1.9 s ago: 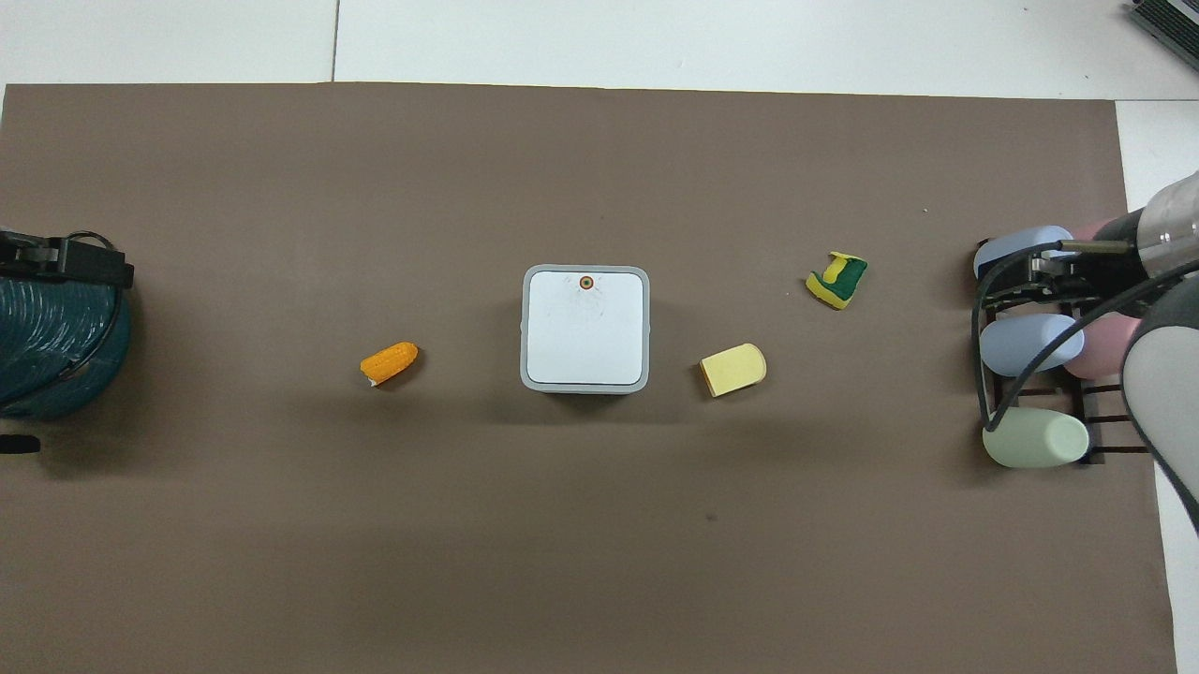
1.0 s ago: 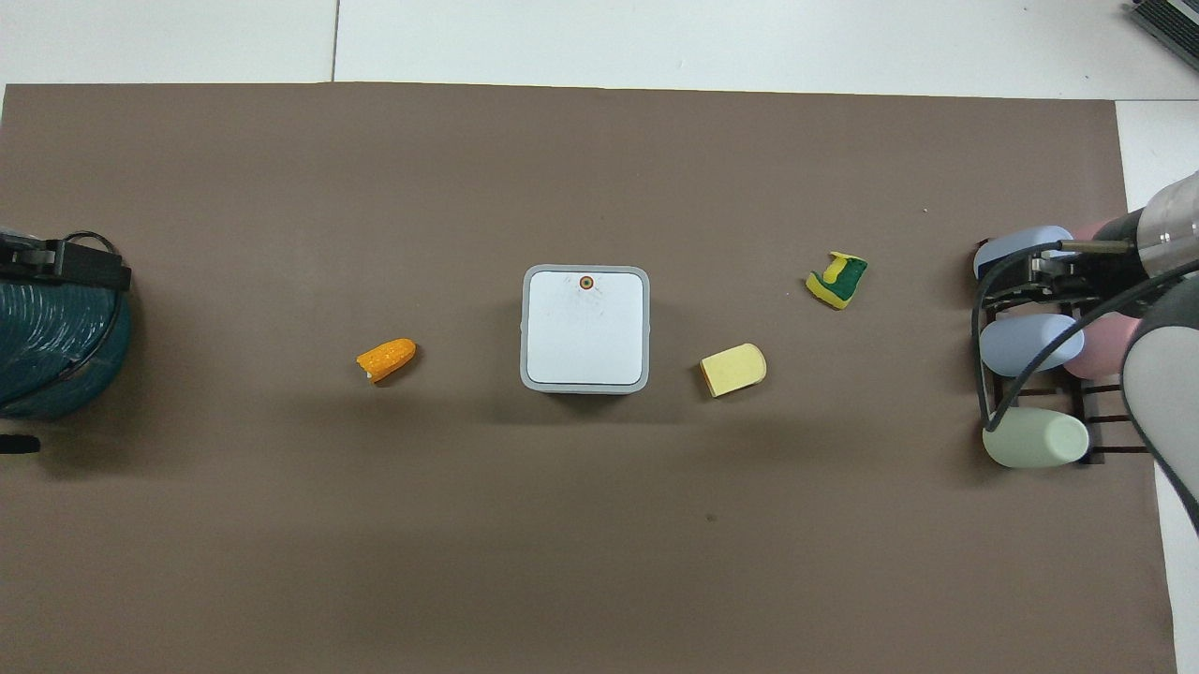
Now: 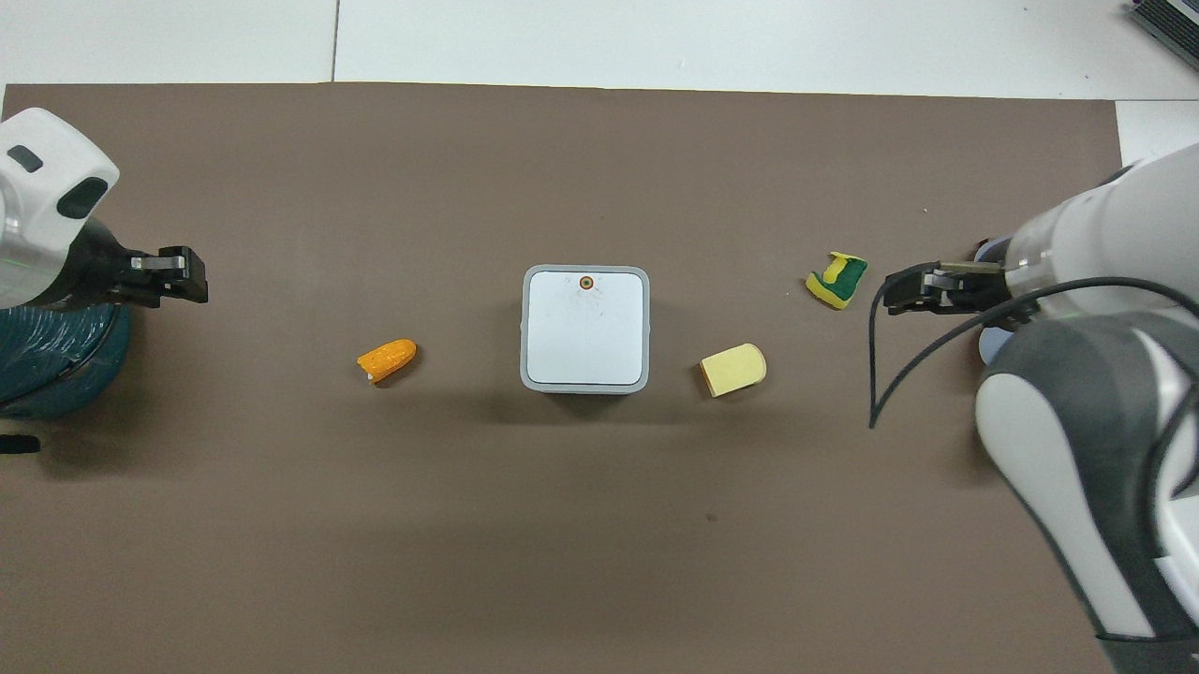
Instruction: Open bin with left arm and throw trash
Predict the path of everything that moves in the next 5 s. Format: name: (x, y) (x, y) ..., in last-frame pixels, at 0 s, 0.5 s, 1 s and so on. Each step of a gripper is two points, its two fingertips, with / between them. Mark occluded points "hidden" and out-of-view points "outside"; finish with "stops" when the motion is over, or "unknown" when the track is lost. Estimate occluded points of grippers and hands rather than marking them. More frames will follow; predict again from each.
white bin lid: (585, 328) (585, 328) (585, 328) (585, 328) (585, 328) (585, 328) (585, 361) (585, 373) stops
pale yellow sponge piece: (732, 369) (732, 369) (732, 369) (732, 369) (734, 369) (755, 328) (760, 288) (700, 288) (627, 313) (594, 318) (582, 304)
robot's left gripper: (198, 289)/(151, 294) (286, 289)/(285, 289) (409, 278)/(408, 278) (491, 275)/(491, 276) (541, 276)/(540, 277) (569, 282)/(568, 283) (521, 254)/(521, 255) (458, 256)/(457, 256) (391, 257)/(370, 270) (368, 246)/(302, 262) (378, 309)/(318, 306)
robot's right gripper: (982, 317)/(895, 305) (869, 346)/(797, 320) (819, 374)/(760, 338) (787, 376)/(735, 336) (757, 372)/(727, 348) (766, 323)/(760, 317) (782, 276)/(778, 271) (732, 263)/(727, 258) (639, 306)/(633, 301) (624, 308)/(611, 297) (643, 319)/(589, 268)

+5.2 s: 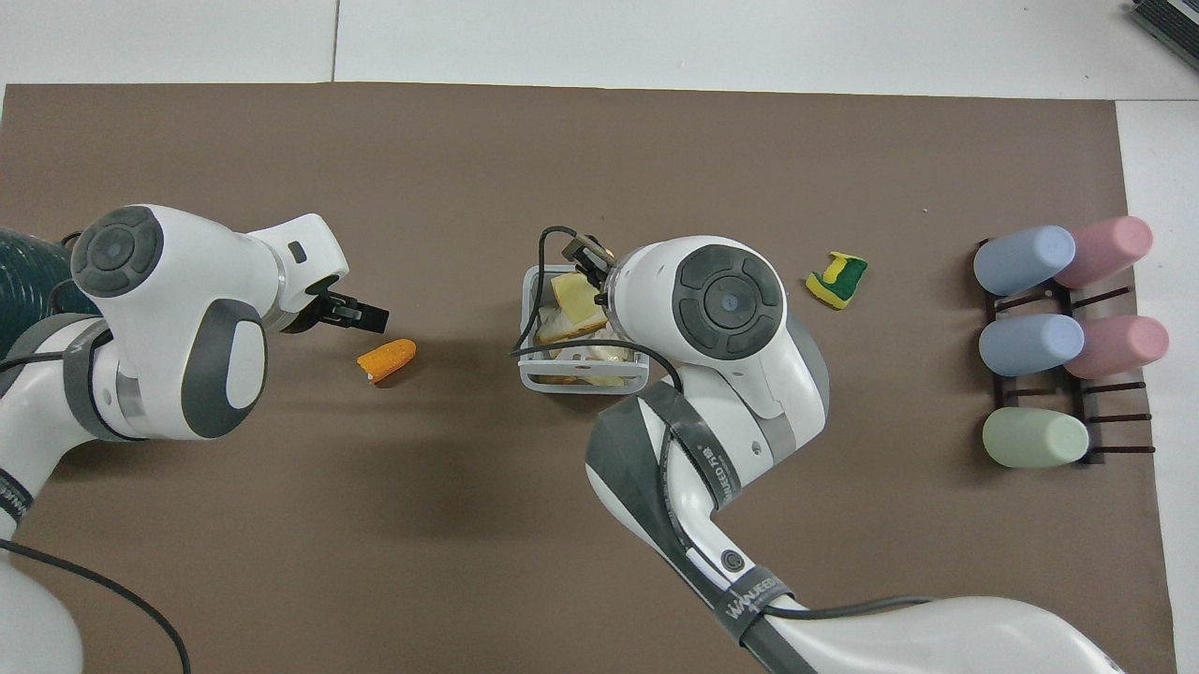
orange carrot-like piece: (386, 358) (386, 358) (388, 359) (390, 362) (389, 354) (390, 310) (457, 282) (544, 322) (567, 330) (554, 314) (553, 305)
pale yellow sponge piece: (579, 300) (595, 339) stops
green and yellow sponge scrap: (837, 279) (837, 279) (837, 279) (837, 279) (837, 279) (837, 280) (837, 284) (823, 283) (824, 270) (791, 238) (637, 275)
robot's left gripper: (376, 316)/(318, 303) (369, 325)/(325, 283) (401, 370)/(373, 328) (402, 388)/(381, 351) (394, 379)/(382, 359) (383, 303)/(363, 287) (464, 280)/(438, 273) (563, 310)/(534, 312) (586, 299)/(549, 308) (578, 276)/(518, 293) (318, 234)/(257, 251)
robot's right gripper: (642, 317)/(587, 266) (636, 322)/(581, 272) (738, 270)/(677, 230) (821, 233)/(762, 208) (822, 261)/(763, 239) (850, 274)/(789, 255) (854, 285)/(794, 271) (830, 283)/(820, 281) (831, 267)/(830, 267) (802, 230)/(801, 230) (663, 266)/(662, 266)

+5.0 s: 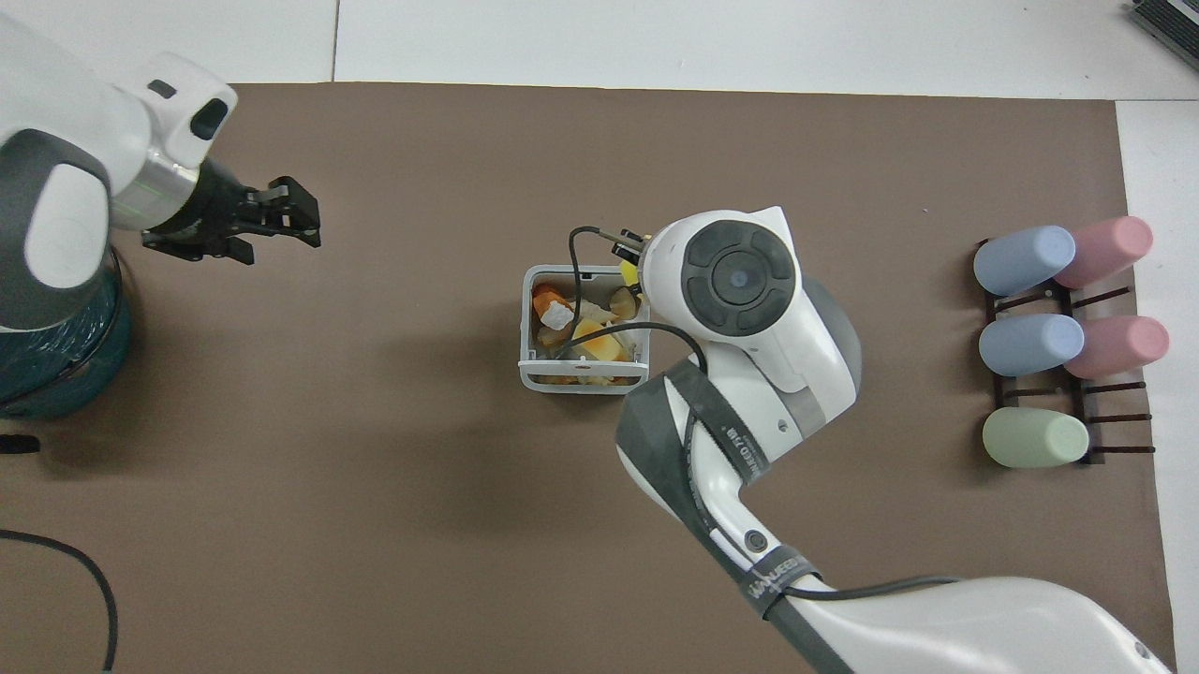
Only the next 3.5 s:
green and yellow sponge scrap: (637, 275) hidden (558, 346) stops
robot's left gripper: (318, 234)/(257, 251) (157, 258)/(91, 267) (95, 260)/outside (113, 243)/(15, 250) (119, 257)/(22, 260) (118, 260)/(20, 261) (131, 244)/(32, 243) (117, 243)/(17, 244)
robot's right gripper: (663, 266)/(662, 266) (591, 337)/(574, 331) (656, 318)/(583, 294) (800, 268)/(728, 222) (976, 270)/(886, 246) (1089, 325)/(992, 310) (1084, 331)/(986, 318) (1089, 335)/(990, 323)

